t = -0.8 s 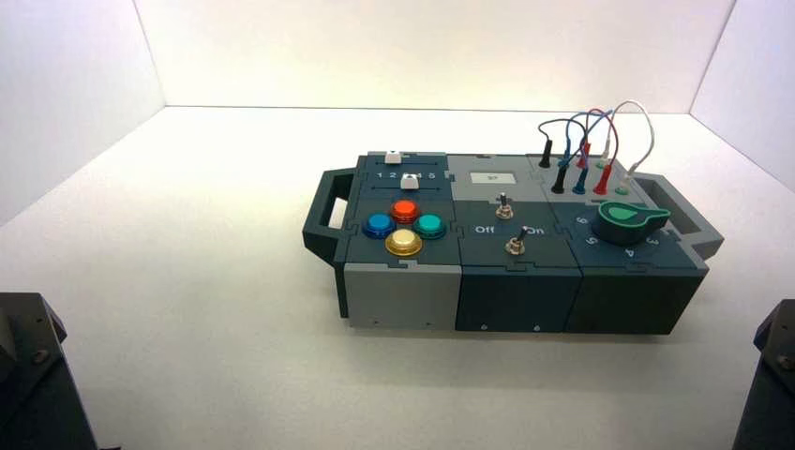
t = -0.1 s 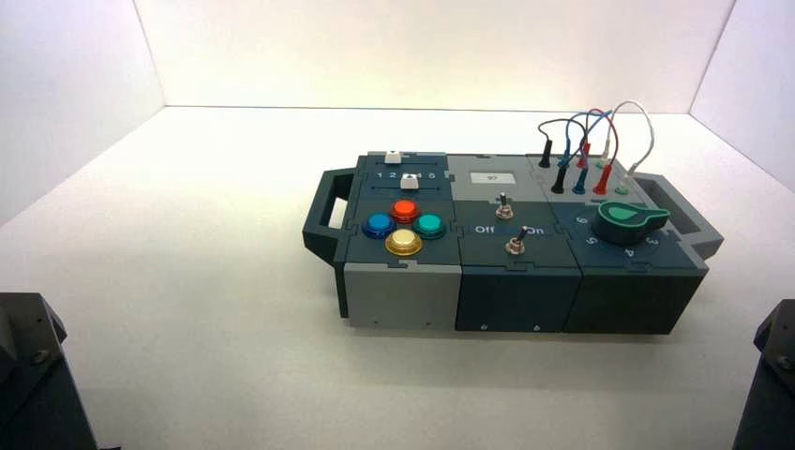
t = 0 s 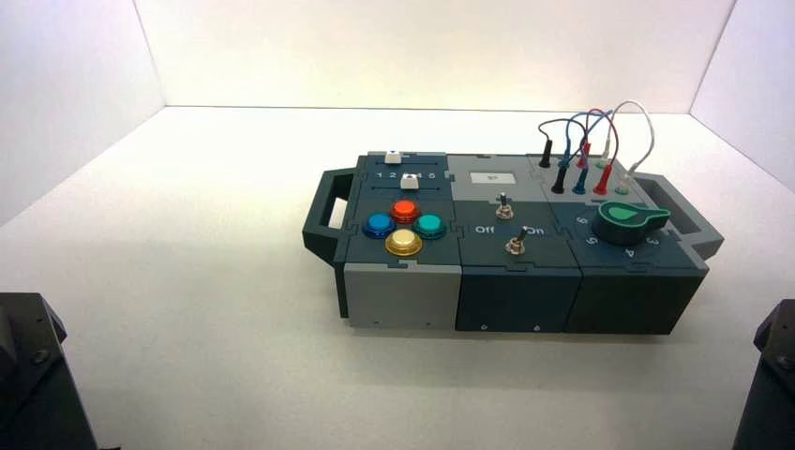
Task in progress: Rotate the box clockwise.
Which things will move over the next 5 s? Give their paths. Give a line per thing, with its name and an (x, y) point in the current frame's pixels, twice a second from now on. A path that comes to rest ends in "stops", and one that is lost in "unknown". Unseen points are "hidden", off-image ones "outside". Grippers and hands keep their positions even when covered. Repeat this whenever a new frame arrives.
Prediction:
control box with two handles: (512, 241) (512, 241) (512, 241) (512, 241) (512, 241) (512, 241) (512, 241) (512, 241) (512, 241) (506, 240) (486, 238)
robot's left gripper: outside outside (231, 42) (256, 77) (273, 88) (281, 108) (294, 129) (302, 173) (320, 182) (314, 179) (304, 168)
robot's right gripper: outside outside outside (759, 30) (724, 72) (694, 142) (683, 161) (678, 157) (677, 157) (679, 156) (675, 169)

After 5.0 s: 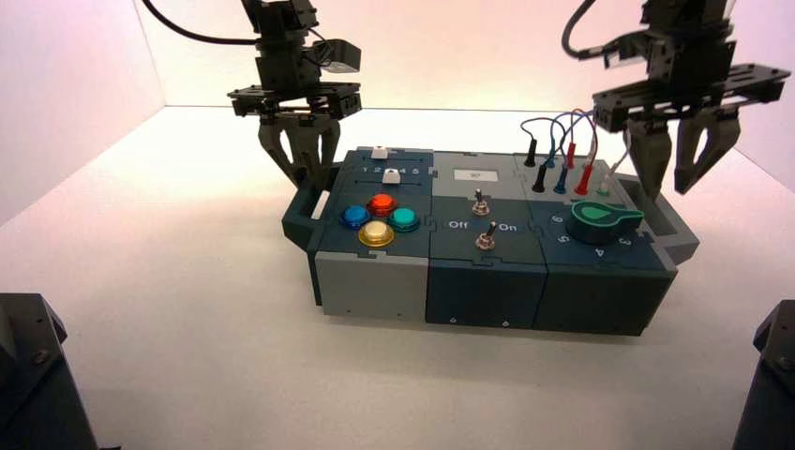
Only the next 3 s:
control box with two handles: (486, 237) (485, 237) (473, 231) (463, 225) (465, 218) stops
robot's left gripper: (304, 168) (308, 162) (319, 143) (325, 132) (344, 118) stops
robot's right gripper: (675, 171) (665, 178) (655, 183) (641, 195) (637, 206) stops

